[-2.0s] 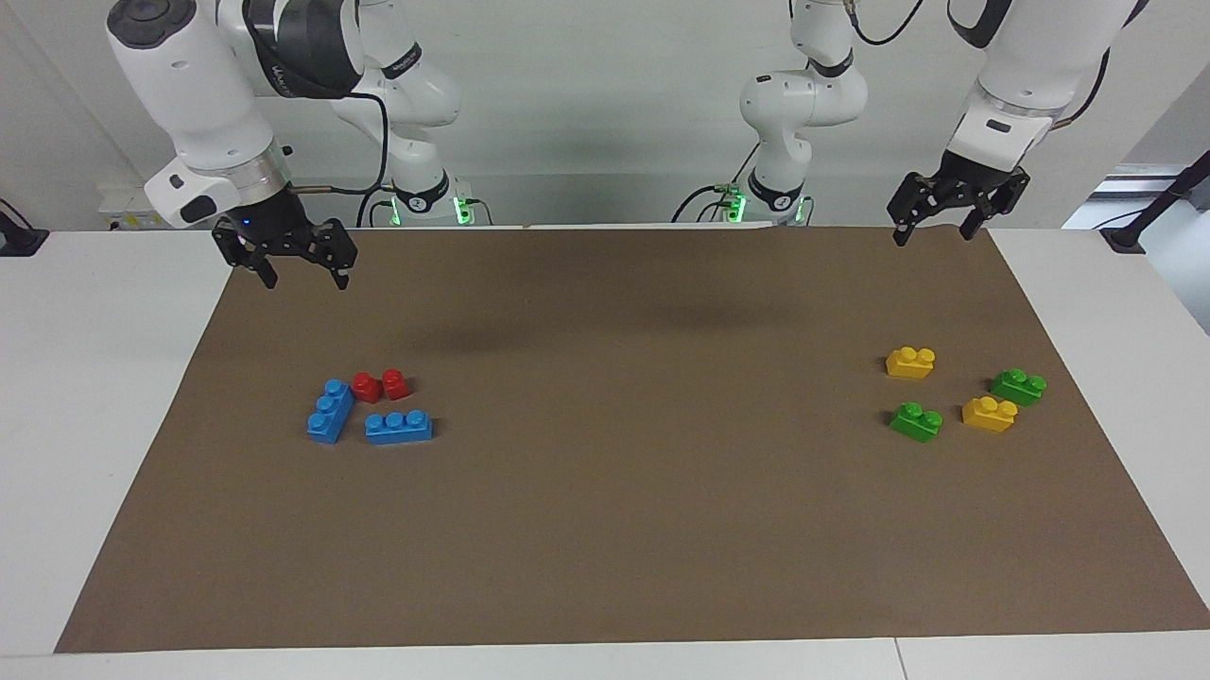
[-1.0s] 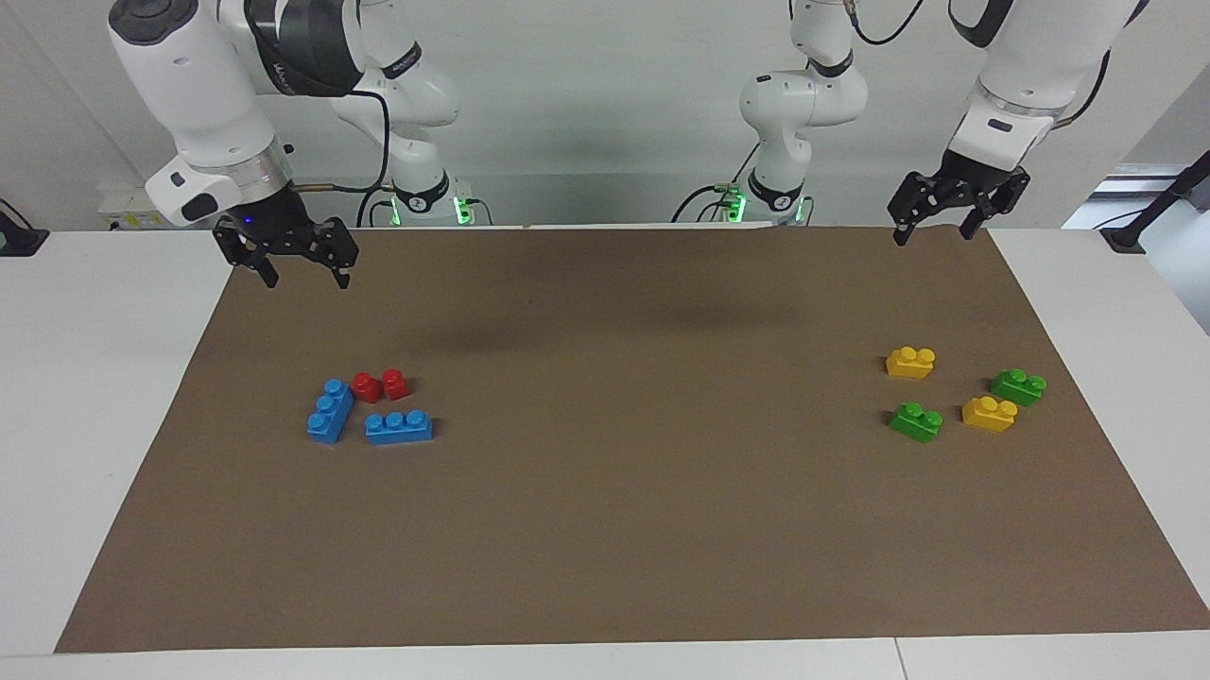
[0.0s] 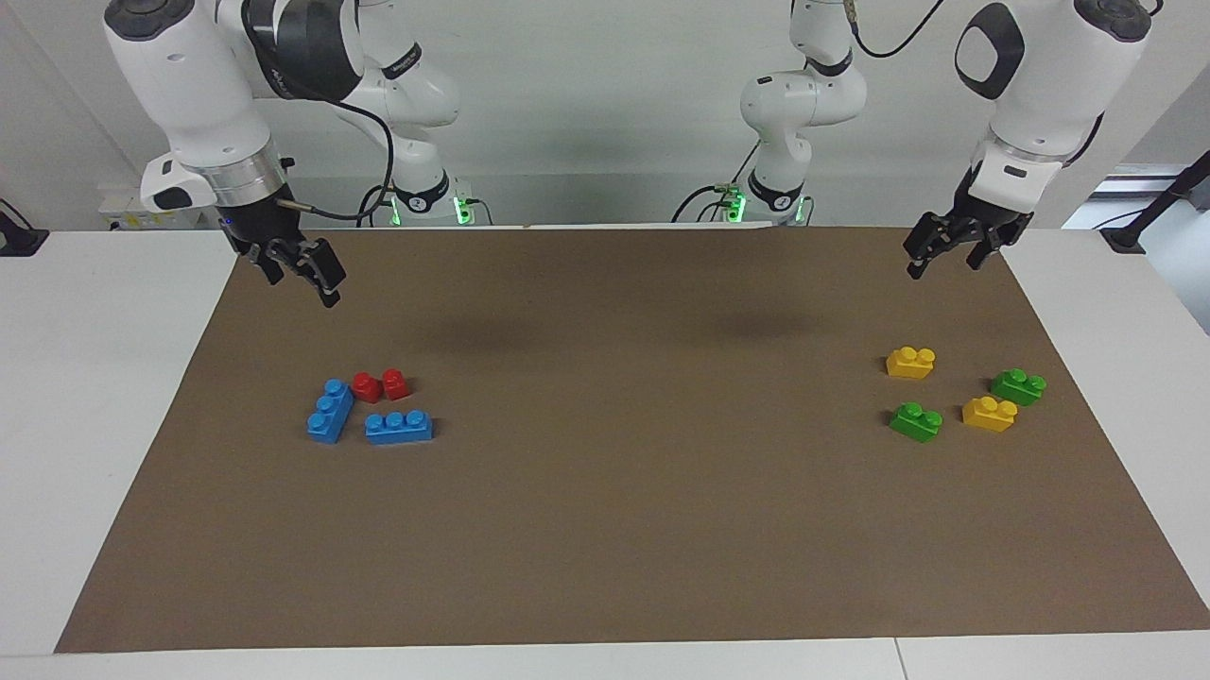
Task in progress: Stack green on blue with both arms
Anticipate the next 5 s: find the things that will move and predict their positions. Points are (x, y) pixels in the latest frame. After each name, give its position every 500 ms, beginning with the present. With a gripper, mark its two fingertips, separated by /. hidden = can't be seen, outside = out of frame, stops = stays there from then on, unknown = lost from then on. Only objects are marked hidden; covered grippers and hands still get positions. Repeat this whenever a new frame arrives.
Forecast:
robot's left gripper: (919, 273)/(973, 264) (925, 307)/(971, 290) (933, 350)/(963, 322) (938, 393)/(955, 357) (945, 432)/(958, 394) (943, 447)/(953, 408) (937, 449)/(942, 408) (930, 450)/(934, 410) (929, 446)/(932, 419) (930, 441)/(931, 426) (928, 434)/(930, 420)
robot's right gripper: (279, 281)/(332, 302) (310, 306)/(331, 346) (338, 347)/(343, 395) (360, 374)/(364, 425) (357, 385)/(359, 437) (356, 391)/(357, 443) (368, 400)/(366, 451) (371, 404)/(366, 454) (376, 405)/(369, 454) (382, 408)/(375, 456) (383, 413)/(376, 458)

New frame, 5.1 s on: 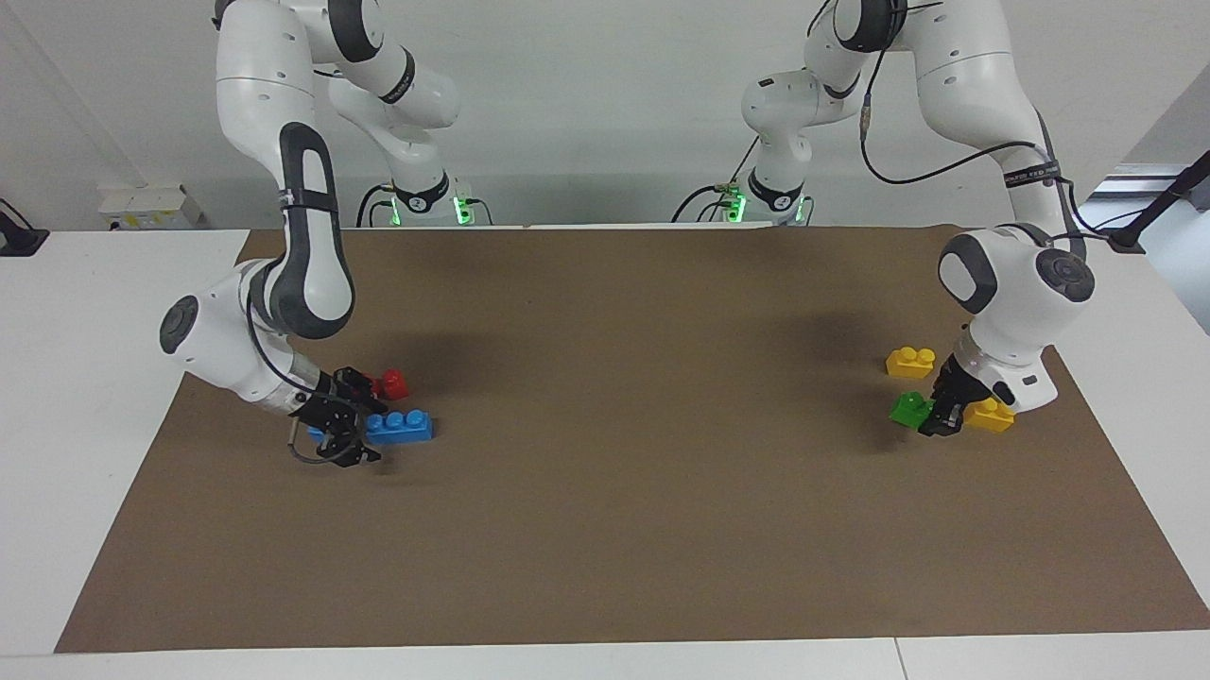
long blue brick: (399, 427) (400, 430) (409, 426) (465, 403) (551, 378) (613, 370) (631, 368) stops
green brick: (913, 412) (901, 389) (870, 369) (824, 355) (780, 346) (740, 335) (697, 328) (667, 327) (650, 333) (643, 342) (640, 351)
robot's left gripper: (929, 432)/(931, 417) (917, 411)/(920, 396) (897, 387)/(898, 371) (837, 376)/(835, 359) (792, 363)/(788, 346) (762, 355)/(758, 338) (718, 348)/(715, 332) (684, 342)/(682, 328) (665, 350)/(664, 337) (660, 361)/(659, 347) (655, 372)/(654, 358)
robot's right gripper: (384, 414)/(378, 458) (388, 429)/(387, 446) (388, 429)/(386, 447) (442, 407)/(442, 425) (547, 370)/(549, 388) (607, 367)/(608, 383) (619, 364)/(620, 379) stops

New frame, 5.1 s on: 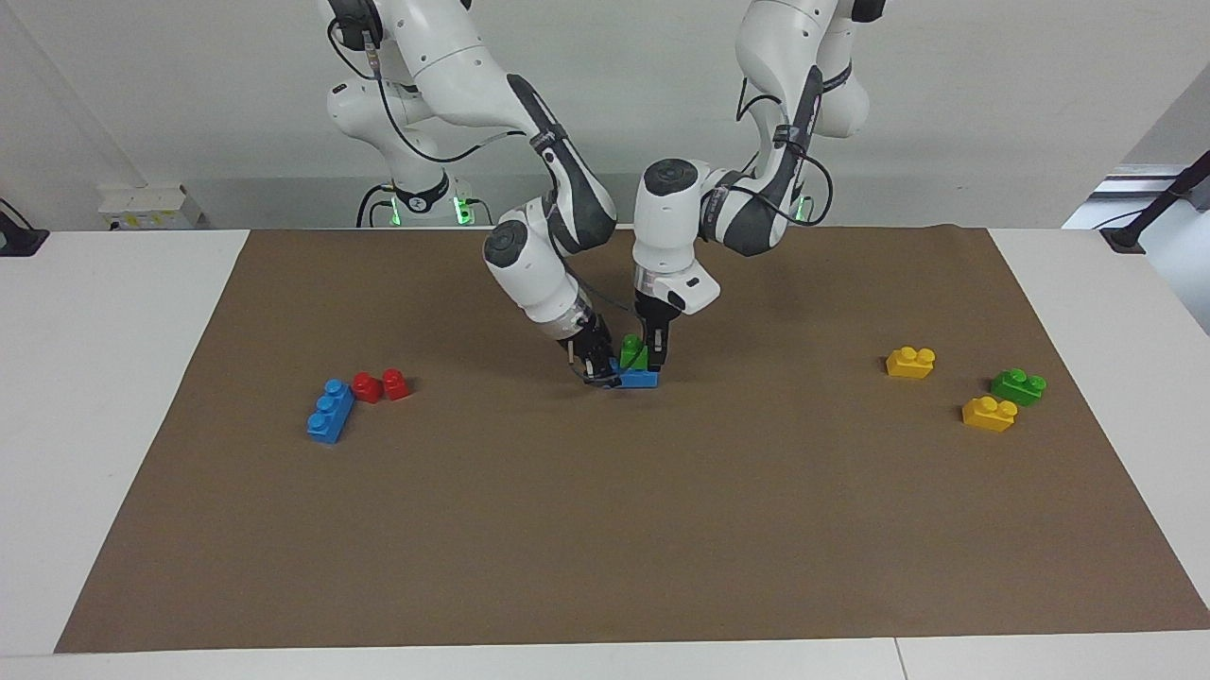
robot's left gripper: (654, 372)/(653, 358) (653, 372)/(653, 359) (653, 376)/(653, 362) (656, 379)/(657, 345) (681, 369)/(678, 332) (727, 365)/(719, 327) (768, 363)/(761, 323) (829, 341)/(825, 299) (890, 313)/(898, 272) (929, 297)/(955, 263) (920, 266)/(973, 251)
robot's right gripper: (617, 370)/(618, 385) (617, 370)/(618, 385) (617, 370)/(618, 385) (617, 370)/(617, 385) (612, 363)/(612, 393) (585, 369)/(581, 404) (508, 368)/(514, 401) (406, 341)/(437, 371) (341, 296)/(395, 309) (281, 277)/(347, 276) (273, 276)/(340, 275)

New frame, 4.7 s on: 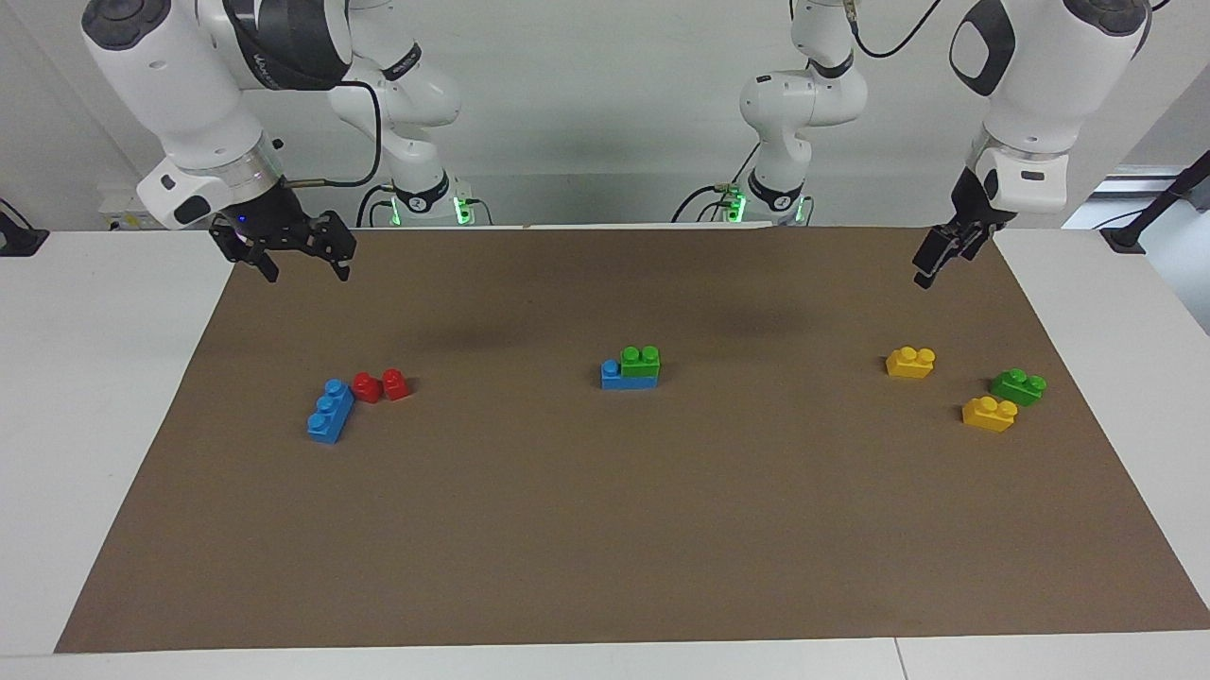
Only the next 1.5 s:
robot's left gripper: (927, 282)/(967, 256) (920, 258)/(976, 246) stops

